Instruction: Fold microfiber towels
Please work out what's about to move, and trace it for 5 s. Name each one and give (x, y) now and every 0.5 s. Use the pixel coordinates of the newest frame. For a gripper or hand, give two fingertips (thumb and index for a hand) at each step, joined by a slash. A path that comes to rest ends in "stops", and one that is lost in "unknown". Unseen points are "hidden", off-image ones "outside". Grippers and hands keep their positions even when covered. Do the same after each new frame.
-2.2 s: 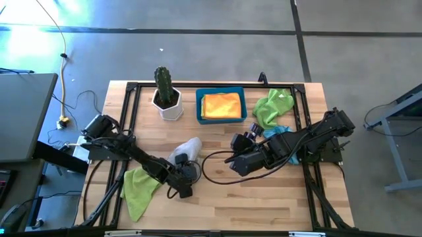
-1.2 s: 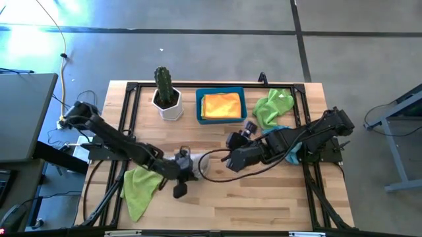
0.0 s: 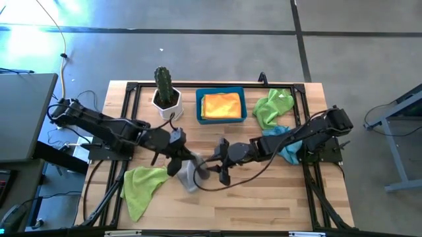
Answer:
gray microfiber towel: (193, 172) (189, 169) (191, 165) (194, 162) (207, 158) (217, 150) (221, 141) (223, 144) (222, 145) (221, 148) (219, 157)
robot's left gripper: (195, 158)/(195, 158) (195, 156)/(195, 156) (191, 150)/(191, 150) (183, 150)/(182, 150) (186, 149)/(186, 149) (191, 153)/(191, 153) (198, 132)/(198, 132) (202, 133)/(202, 133) (201, 135)/(201, 135) (199, 119)/(199, 119) (194, 158)/(194, 158)
robot's right gripper: (206, 169)/(206, 162) (204, 163)/(206, 157) (203, 163)/(205, 159) (212, 159)/(212, 159) (225, 150)/(225, 150) (247, 167)/(247, 167) (251, 132)/(251, 132) (252, 126)/(252, 126) (251, 134)/(251, 134) (250, 121)/(250, 121) (249, 160)/(249, 160)

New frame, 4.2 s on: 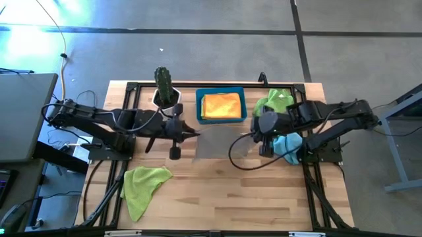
gray microfiber towel: (222, 142) (220, 151) (218, 161) (216, 166) (214, 170) (216, 168) stops
robot's left gripper: (201, 133)/(201, 133) (197, 126)/(197, 126) (193, 172)/(193, 172) (191, 186)/(191, 186) (191, 187)/(191, 188) (197, 180)/(197, 180) (197, 168)/(197, 168) (196, 160)/(196, 161) (196, 157)/(196, 157) (190, 156)/(191, 156) (190, 157)/(190, 158)
robot's right gripper: (251, 135)/(251, 135) (249, 126)/(249, 126) (249, 172)/(249, 172) (242, 184)/(242, 184) (237, 186)/(237, 186) (240, 188)/(240, 188) (236, 173)/(236, 173) (237, 160)/(237, 160) stops

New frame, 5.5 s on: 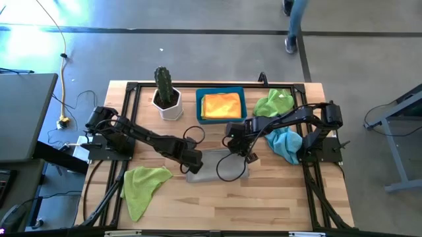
gray microfiber towel: (217, 166) (217, 165) (217, 165) (217, 165) (216, 165) (216, 165) (214, 165) (228, 162) (236, 162) (227, 163) (225, 163)
teal plastic bin: hidden (372, 3) (397, 77) (409, 163) hidden hidden hidden hidden hidden hidden hidden
human hand: outside outside (389, 61)/(383, 66) (421, 140)/(419, 147) outside outside outside outside outside outside outside
robot's left gripper: (188, 158)/(190, 160) (187, 147)/(190, 152) (190, 158)/(190, 163) (186, 160)/(185, 166) (184, 162)/(183, 168) (183, 162)/(183, 168) (185, 152)/(186, 158) (179, 136)/(180, 141) (178, 134)/(180, 139) (178, 136)/(179, 141) (177, 138)/(178, 143)
robot's right gripper: (238, 156)/(235, 151) (241, 145)/(240, 140) (251, 158)/(254, 154) (243, 159)/(248, 156) (242, 161)/(247, 159) (241, 162)/(245, 160) (239, 159)/(240, 159) (255, 155)/(255, 155) (257, 158)/(257, 158) (228, 156)/(228, 156) (220, 161)/(220, 161)

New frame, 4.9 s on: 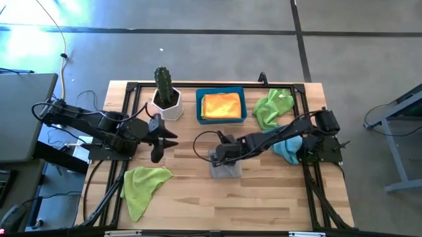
gray microfiber towel: (226, 163) (225, 163) (225, 163) (224, 163) (224, 163) (224, 163) (224, 162) (224, 162) (224, 161) (224, 160) (227, 140)
robot's left gripper: (178, 138)/(178, 144) (174, 135)/(175, 141) (172, 134)/(173, 140) (172, 133)/(173, 139) (171, 135)/(172, 141) (170, 135)/(170, 141) (170, 135)/(170, 141) (170, 135)/(170, 141) (169, 132)/(170, 137) (169, 131)/(170, 137) (169, 127)/(170, 134)
robot's right gripper: (221, 160)/(221, 160) (217, 160)/(220, 159) (224, 155)/(230, 153) (237, 162)/(242, 160) (237, 160)/(246, 156) (218, 170)/(223, 164) (218, 179)/(220, 171) (216, 180)/(216, 173) (218, 175)/(218, 173) (217, 172)/(217, 172) (222, 140)/(222, 140)

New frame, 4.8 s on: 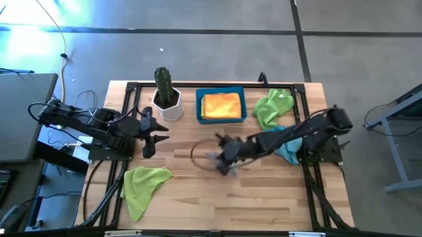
gray microfiber towel: (224, 159) (233, 112) (250, 80) (233, 97) (222, 104) (218, 107) stops
robot's left gripper: (169, 131)/(169, 137) (169, 119)/(171, 125) (170, 106)/(172, 111) (169, 103)/(172, 107) (169, 103)/(172, 108) (169, 105)/(172, 110) (170, 108)/(173, 113) (163, 129)/(165, 134) (153, 157)/(153, 161) (150, 168)/(150, 174) (154, 174)/(155, 179)
robot's right gripper: (217, 158)/(217, 158) (229, 109)/(229, 109) (244, 74)/(244, 74) (224, 94)/(224, 94) (216, 105)/(216, 105) (214, 112)/(214, 110) (215, 108)/(219, 103) (214, 130)/(218, 126) (214, 148)/(218, 142) (221, 152)/(225, 146) (220, 154)/(223, 147)

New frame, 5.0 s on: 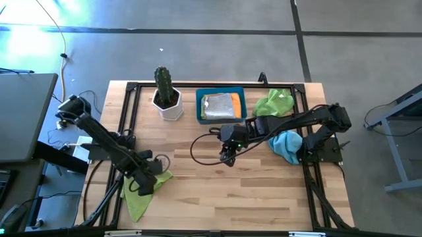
lime green microfiber towel: (141, 189) (144, 190) (160, 191) (179, 185) (191, 173) (195, 168) (200, 162) (206, 156) (208, 153) (214, 154) (223, 159)
robot's left gripper: (154, 173)/(154, 179) (159, 172)/(160, 176) (181, 181)/(181, 181) (202, 171)/(202, 171) (207, 152)/(207, 152) (208, 149)/(208, 149) (211, 143)/(211, 143) (212, 139)/(212, 139) (213, 138)/(213, 138) (214, 143)/(215, 145) (217, 146)/(217, 153)
robot's right gripper: (221, 154)/(223, 147) (219, 153)/(222, 147) (218, 153)/(220, 147) (218, 153)/(220, 147) (215, 153)/(218, 146) (213, 147)/(215, 140) (222, 137)/(224, 130) (219, 140)/(221, 131) (215, 139)/(217, 132) (219, 140)/(219, 140) (239, 159)/(239, 159)

